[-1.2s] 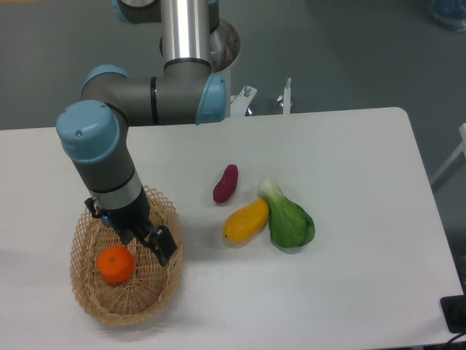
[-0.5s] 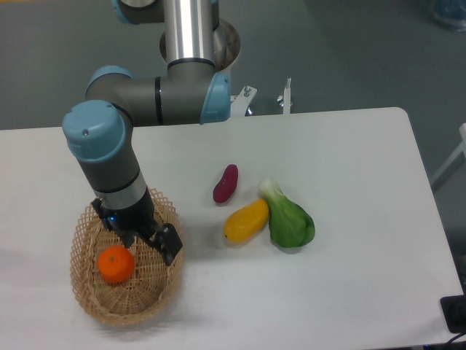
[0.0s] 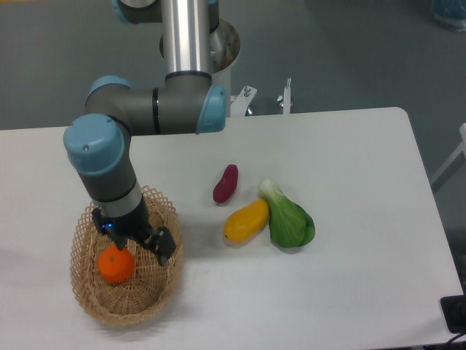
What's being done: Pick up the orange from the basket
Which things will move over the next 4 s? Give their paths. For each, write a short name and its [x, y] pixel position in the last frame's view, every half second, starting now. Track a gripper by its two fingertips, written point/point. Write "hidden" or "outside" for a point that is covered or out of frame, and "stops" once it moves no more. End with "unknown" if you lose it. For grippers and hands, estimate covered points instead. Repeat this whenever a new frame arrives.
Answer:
orange: [116, 265] [116, 265] [116, 265] [115, 265] [113, 265] [111, 264] [116, 265] [176, 251] [249, 231]
gripper: [164, 262]/[126, 248] [147, 260]/[110, 246] [131, 261]/[97, 245] [128, 266]/[94, 250] [127, 270]/[97, 255] [122, 268]/[102, 258] [121, 268]/[104, 260] [183, 254]/[165, 244] [271, 233]/[252, 221]

